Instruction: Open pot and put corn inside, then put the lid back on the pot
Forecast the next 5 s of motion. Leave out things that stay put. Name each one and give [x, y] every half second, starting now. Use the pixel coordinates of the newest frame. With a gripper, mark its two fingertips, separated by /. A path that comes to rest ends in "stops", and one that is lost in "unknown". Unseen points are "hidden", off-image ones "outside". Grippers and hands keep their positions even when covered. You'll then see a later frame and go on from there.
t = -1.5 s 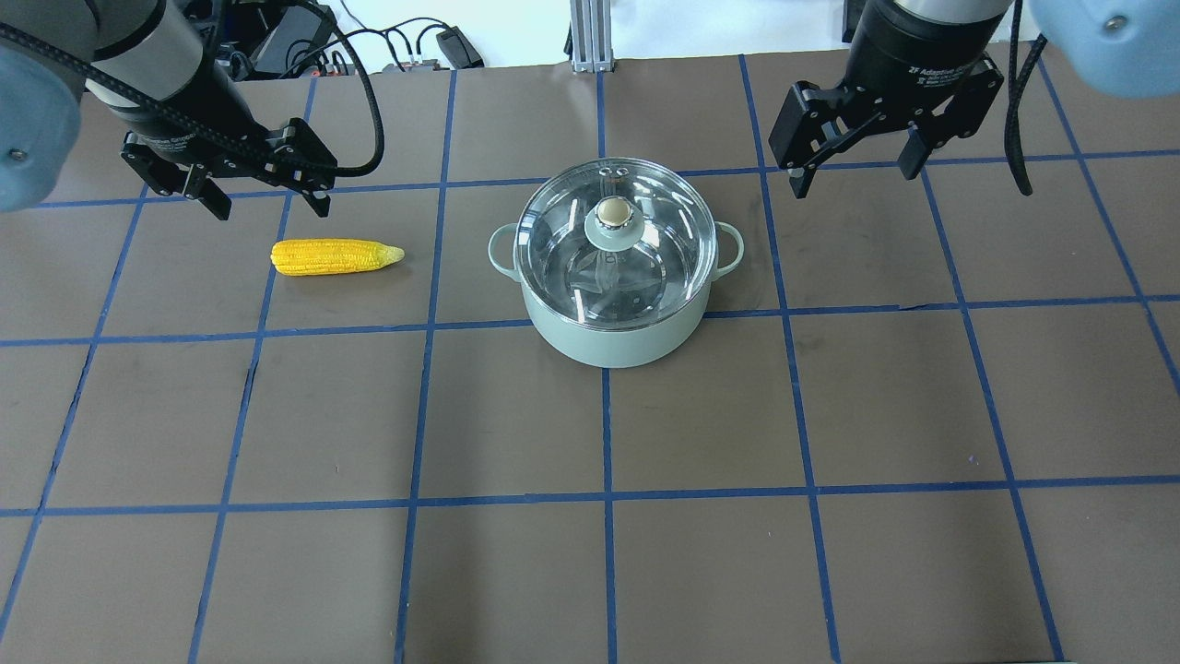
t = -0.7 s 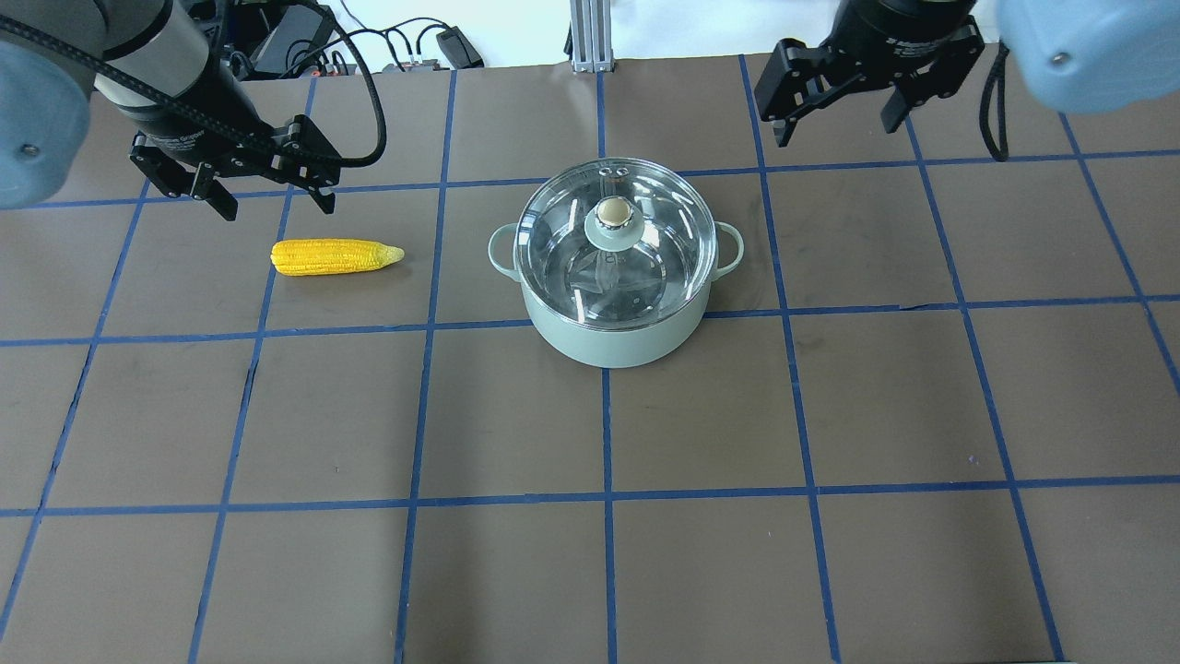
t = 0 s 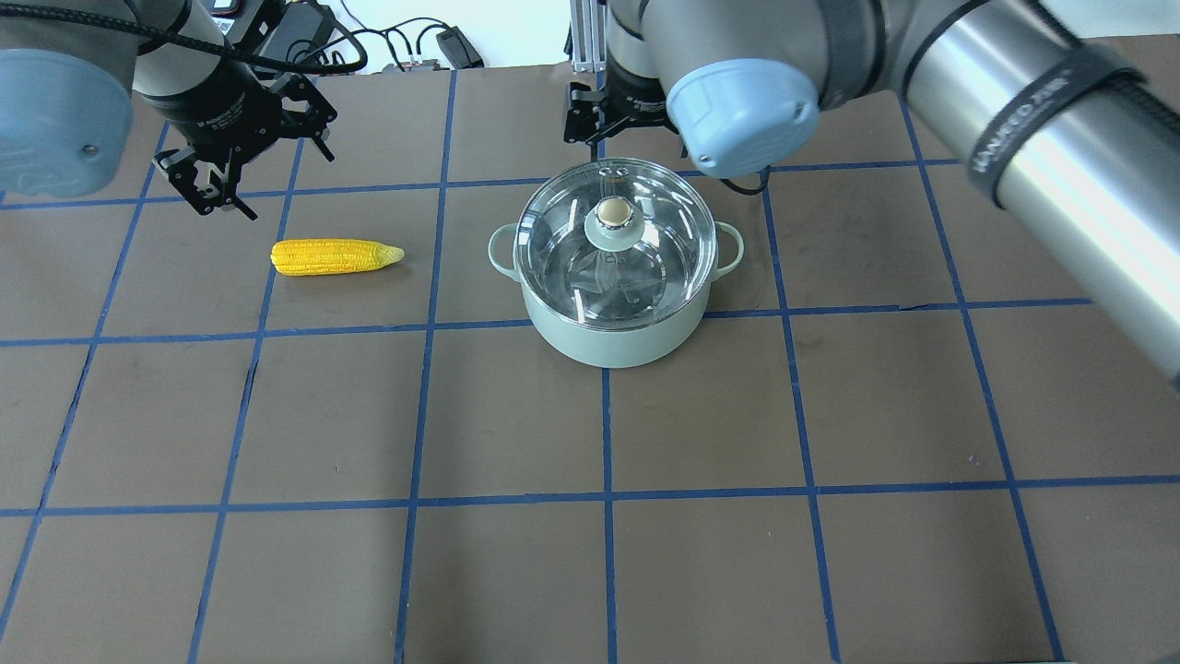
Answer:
yellow corn cob: [336, 256] [336, 256] [336, 256] [336, 256] [336, 256] [336, 256] [335, 257] [334, 259] [317, 244] [358, 194] [480, 159]
glass pot lid with knob: [616, 242] [616, 242] [616, 242] [616, 242] [617, 238] [652, 208] [813, 160] [962, 149] [1055, 149] [1079, 157] [1084, 160]
robot's left gripper: [260, 212]/[324, 156] [242, 219]/[284, 158] [260, 235]/[295, 178] [284, 246]/[312, 192] [300, 266]/[325, 214] [308, 276]/[332, 226] [313, 283]/[337, 236] [323, 279]/[336, 253] [288, 246]/[300, 221] [335, 197]/[344, 171] [466, 172]/[474, 146]
robot's right gripper: [583, 163]/[661, 160] [563, 194]/[638, 192] [575, 209]/[646, 206] [588, 214]/[639, 212] [593, 212]/[631, 210] [618, 173]/[658, 172] [788, 119]/[833, 112] [979, 104]/[1026, 91] [1032, 116]/[1078, 102] [1040, 121]/[1085, 107] [1042, 122]/[1087, 108]

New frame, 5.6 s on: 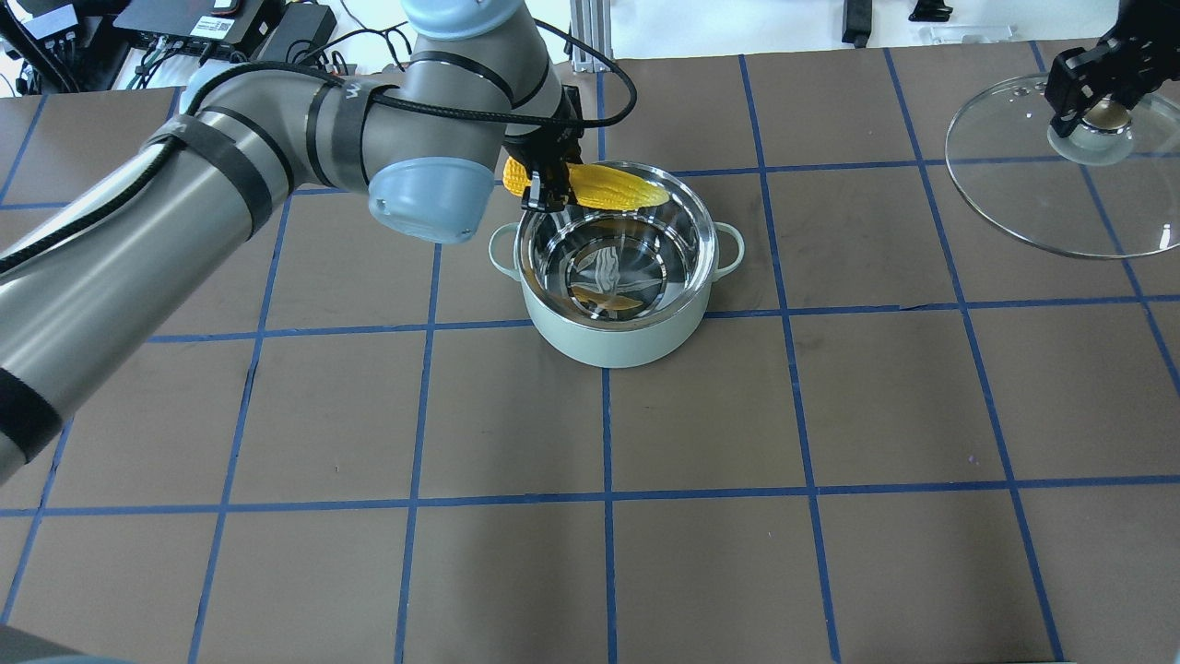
yellow corn cob: [584, 184] [625, 209] [624, 216] [623, 236] [623, 247] stops
glass pot lid with knob: [1088, 164] [1086, 164] [1085, 164] [1084, 164] [1059, 146] [935, 139] [783, 161] [708, 193] [634, 225] [613, 237] [614, 239]
robot's left gripper: [566, 197]/[572, 171] [608, 224]/[614, 198] [606, 237]/[615, 201] [603, 233]/[615, 185] [565, 196]/[601, 137] [393, 145]/[457, 97] [262, 145]/[347, 121] [234, 159]/[327, 145] [245, 170]/[338, 157] [260, 182]/[352, 170] [287, 189]/[376, 177]
robot's right gripper: [1043, 126]/[1088, 111] [1042, 126]/[1086, 112] [1040, 127]/[1085, 113] [1041, 126]/[1085, 112] [1020, 104]/[1065, 90] [891, 98]/[936, 88] [726, 125]/[769, 121] [635, 167]/[676, 165] [599, 192]/[638, 189] [590, 204]/[628, 200] [590, 209]/[628, 206]

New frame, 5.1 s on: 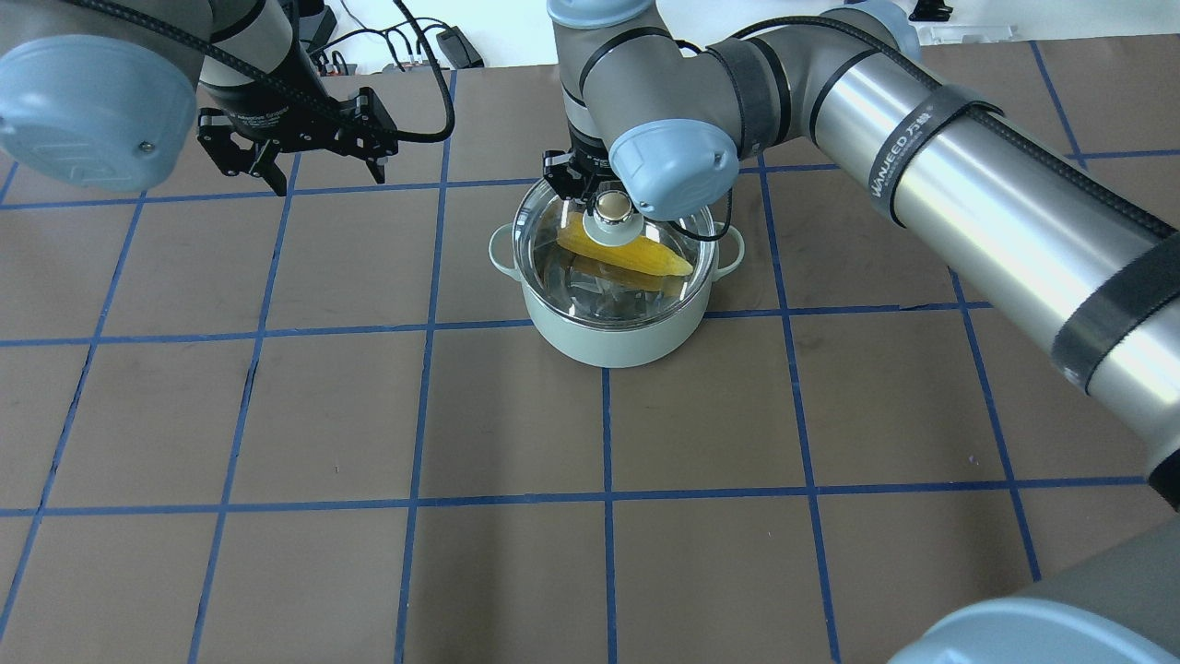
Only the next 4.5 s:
robot's right gripper: [590, 210]/[629, 207] [595, 216]/[633, 214] [592, 214]/[633, 211] [593, 174]/[669, 167] [754, 130]/[845, 110] [816, 141]/[909, 113] [797, 139]/[889, 116] [806, 138]/[902, 120] stops

